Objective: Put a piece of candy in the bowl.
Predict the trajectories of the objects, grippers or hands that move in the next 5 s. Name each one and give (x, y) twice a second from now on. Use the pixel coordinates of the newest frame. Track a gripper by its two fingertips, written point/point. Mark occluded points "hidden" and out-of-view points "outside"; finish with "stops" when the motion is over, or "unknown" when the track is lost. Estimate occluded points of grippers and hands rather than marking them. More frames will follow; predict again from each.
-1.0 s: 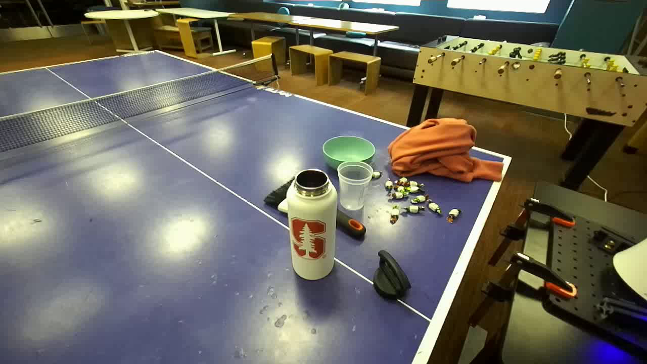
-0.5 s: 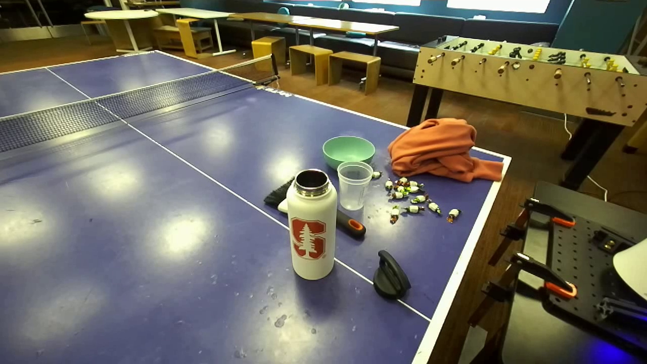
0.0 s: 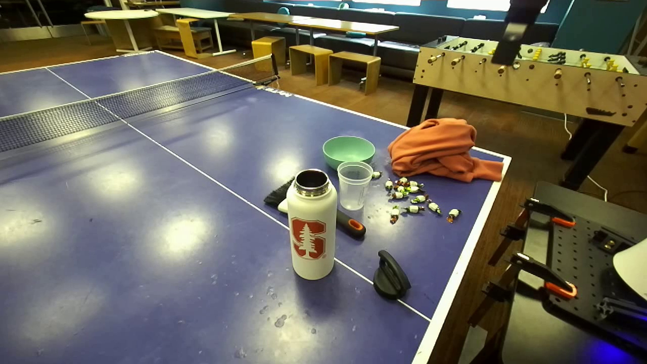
white and green wrapped candy: (394, 212) (394, 212) (394, 212) (394, 212) (394, 212) (394, 212) (394, 212) (394, 212) (392, 213) (390, 213) (391, 196)
gripper: (498, 64)/(497, 66) (476, 137)/(456, 150) (473, 137)/(453, 149) (445, 154)/(413, 155) (453, 166)/(419, 165) (449, 196)/(414, 197) (431, 218)/(397, 219) (413, 218)/(381, 217) (402, 219)/(381, 218) (388, 215)/(386, 215) (389, 198)/(389, 198)

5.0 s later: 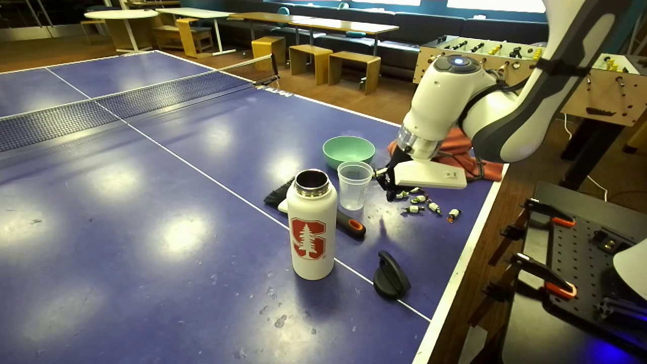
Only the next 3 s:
white and green wrapped candy: (391, 196) (383, 140) (371, 136) (353, 134) (347, 129) (344, 140) (342, 153)
gripper: (389, 198)/(389, 198) (381, 139)/(381, 139) (369, 135)/(369, 135) (351, 136)/(351, 136) (345, 129)/(345, 129) (349, 129)/(337, 125) (355, 127)/(329, 118)

